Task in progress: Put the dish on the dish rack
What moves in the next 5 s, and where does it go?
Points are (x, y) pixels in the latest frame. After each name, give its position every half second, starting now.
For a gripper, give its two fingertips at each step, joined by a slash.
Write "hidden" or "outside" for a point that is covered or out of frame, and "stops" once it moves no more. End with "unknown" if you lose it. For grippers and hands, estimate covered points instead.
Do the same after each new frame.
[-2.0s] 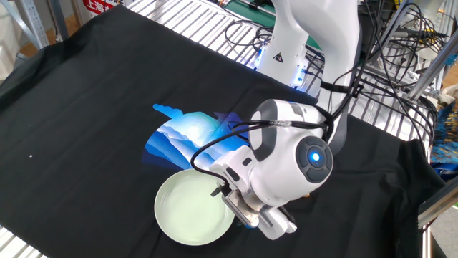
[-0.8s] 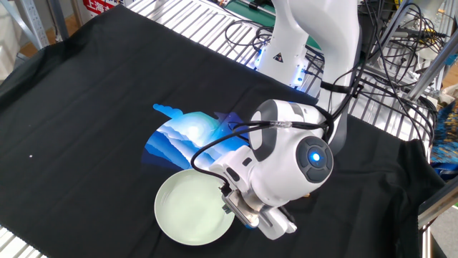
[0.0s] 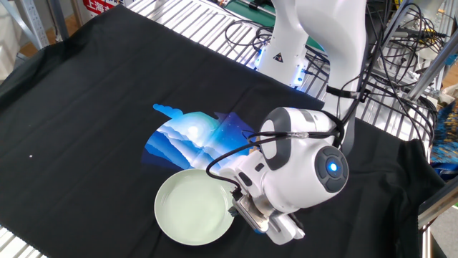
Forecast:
gripper: (232, 212)/(232, 212) (232, 213)/(232, 213) (236, 218)/(236, 218) (234, 220)/(234, 220) (235, 220)/(235, 220) (236, 219)/(236, 219) (237, 218)/(237, 218) (237, 220)/(237, 220) (236, 224)/(236, 224) stops

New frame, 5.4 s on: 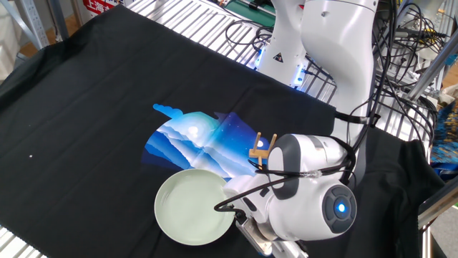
gripper: (235, 224)/(235, 224) (224, 212)/(245, 238) (223, 217)/(243, 243) (222, 210)/(242, 236) (221, 210)/(241, 236) (219, 209)/(239, 235) (217, 208)/(237, 234) (211, 207)/(231, 232) (207, 206)/(227, 231) stops

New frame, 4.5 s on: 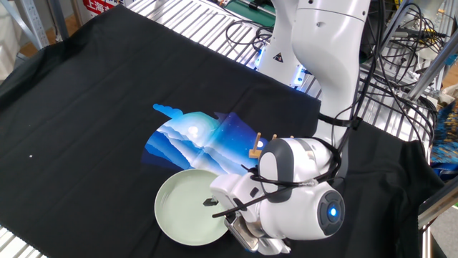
pale green plate: (195, 207) (195, 207) (194, 206) (188, 202) (188, 193) (190, 191) (191, 189) (194, 183) (197, 180) (203, 175) (207, 172)
gripper: (207, 205)/(227, 230) (207, 204)/(227, 228) (207, 203)/(227, 228) (207, 203)/(227, 228) (207, 203)/(227, 228) (207, 203)/(227, 228) (218, 212)/(219, 213) (222, 207)/(223, 207) (226, 201)/(227, 202) (229, 200)/(229, 200) (239, 194)/(240, 194)

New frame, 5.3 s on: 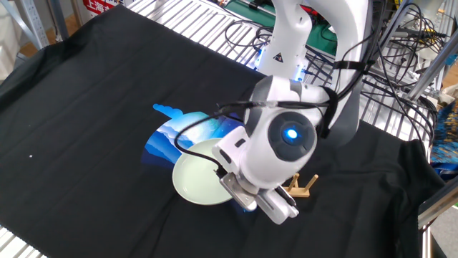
pale green plate: (209, 171) (209, 172) (208, 172) (204, 172) (205, 172) (214, 169) (224, 163) (235, 158) (246, 152) (258, 147) (260, 142)
gripper: (238, 193)/(239, 193) (239, 194)/(240, 194) (237, 193)/(237, 194) (234, 193)/(234, 194) (235, 195)/(236, 195) (253, 184)/(254, 185) (260, 180)/(260, 181) (274, 171)/(275, 171) (288, 157)/(289, 157) (290, 151)/(291, 151) (292, 146)/(292, 147)

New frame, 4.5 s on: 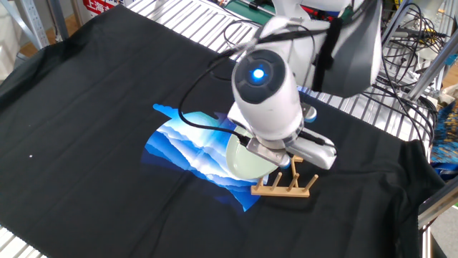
pale green plate: (258, 147) (260, 142) (262, 137) (264, 133) (270, 128) (277, 123) (287, 118) stops
gripper: (289, 153)/(290, 153) (291, 147)/(292, 148) (292, 145)/(293, 145) (291, 145)/(292, 146) (296, 140)/(297, 140) (300, 136)/(300, 137) (310, 126)/(311, 126) stops

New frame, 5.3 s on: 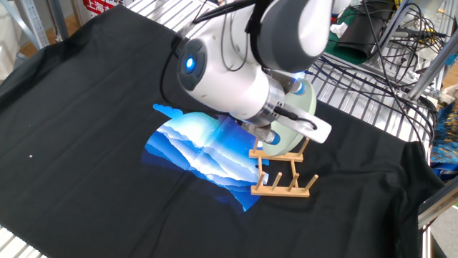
pale green plate: (289, 118) (296, 122) (304, 128) (310, 130) (308, 135) (308, 138) (308, 140) (307, 142) (304, 146) (301, 150) (298, 154)
gripper: (310, 127)/(310, 127) (322, 135)/(323, 136) (327, 141)/(327, 142) (330, 145)/(330, 145) (327, 146)/(327, 146) (327, 146)/(328, 147) (329, 151)/(329, 151) (325, 158)/(325, 159) (320, 166)/(321, 166) (319, 172)/(319, 172) (319, 172)/(319, 172)

